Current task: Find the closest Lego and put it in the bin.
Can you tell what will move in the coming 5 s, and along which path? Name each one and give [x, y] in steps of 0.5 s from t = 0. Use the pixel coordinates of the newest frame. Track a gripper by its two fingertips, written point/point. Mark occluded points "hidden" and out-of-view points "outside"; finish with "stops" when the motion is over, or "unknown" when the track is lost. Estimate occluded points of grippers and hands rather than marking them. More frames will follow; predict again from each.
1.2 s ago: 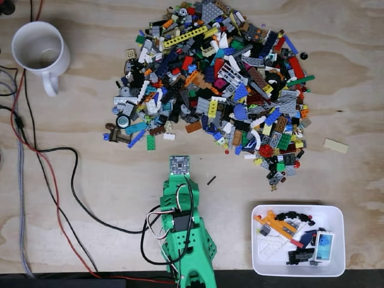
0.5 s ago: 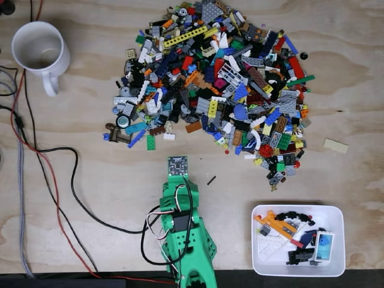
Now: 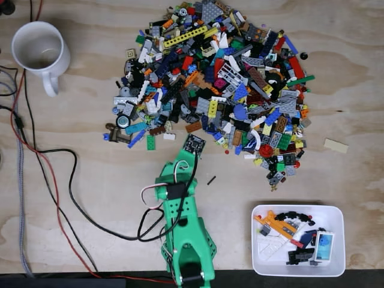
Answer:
small white Lego brick: [169, 137] hidden hidden hidden hidden hidden hidden hidden [287, 218] stops
gripper: [180, 176]/[178, 181] [180, 148]/[173, 151] [178, 146]/[172, 148] [176, 146]/[172, 148] [214, 138]/[211, 139] [322, 202]/[318, 202] [314, 227]/[306, 226] [285, 177]/[285, 177] [195, 182]/[195, 182] [190, 187]/[190, 187] [190, 187]/[190, 187]

